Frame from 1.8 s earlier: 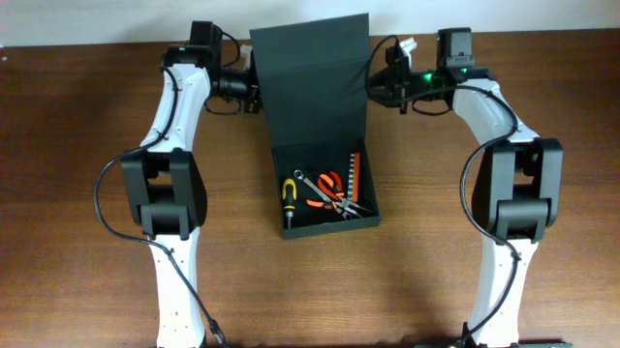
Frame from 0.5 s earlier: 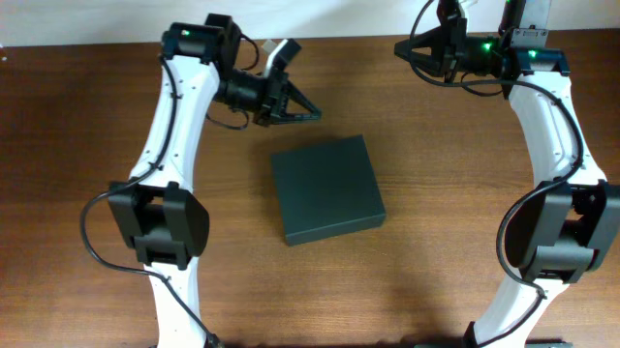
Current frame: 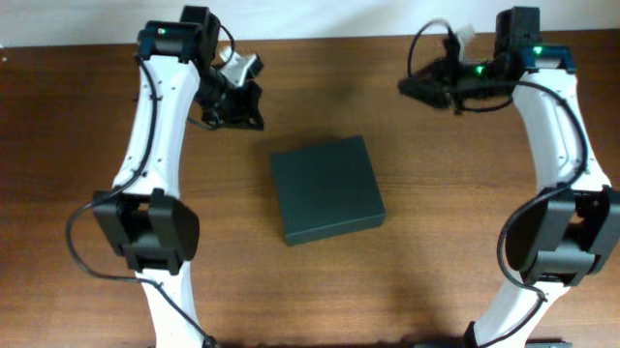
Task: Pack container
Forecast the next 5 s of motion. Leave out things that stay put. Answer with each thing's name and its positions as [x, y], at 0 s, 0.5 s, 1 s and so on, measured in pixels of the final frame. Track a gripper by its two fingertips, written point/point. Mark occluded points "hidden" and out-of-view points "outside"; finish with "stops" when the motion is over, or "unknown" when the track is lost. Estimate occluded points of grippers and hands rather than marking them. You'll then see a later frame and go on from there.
robot's left gripper: [263, 124]/[263, 124] [213, 109]/[215, 109] [189, 109]/[231, 110] [184, 109]/[236, 110] stops
robot's right gripper: [403, 90]/[404, 93] [478, 157]/[484, 158] [431, 152]/[464, 154] [421, 188]/[477, 186] [451, 241]/[511, 238] [456, 248]/[516, 244] [484, 226]/[549, 226] [492, 198]/[564, 188] [468, 197]/[532, 187] [461, 200]/[522, 191] [438, 207]/[490, 199]

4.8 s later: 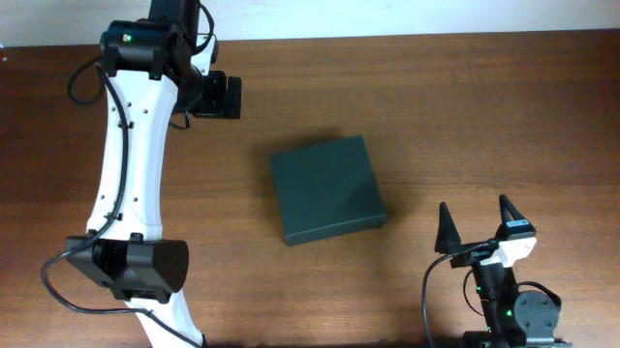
robot's left gripper: [184, 109]/[236, 110] [184, 109]/[236, 110] [184, 109]/[236, 110] [184, 109]/[236, 110] [184, 109]/[236, 110] [199, 70]/[258, 77] [181, 62]/[246, 70] [151, 151]/[215, 154] [154, 190]/[215, 194] [147, 192]/[210, 196] [139, 203]/[200, 202]
robot's right gripper: [445, 204]/[499, 196] [433, 212]/[483, 203] stops

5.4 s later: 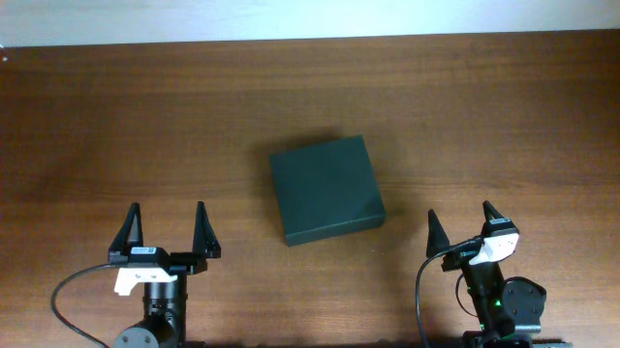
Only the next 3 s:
robot's left gripper: [137, 202]/[198, 201] [146, 205]/[203, 202] [163, 217]/[214, 214] stops

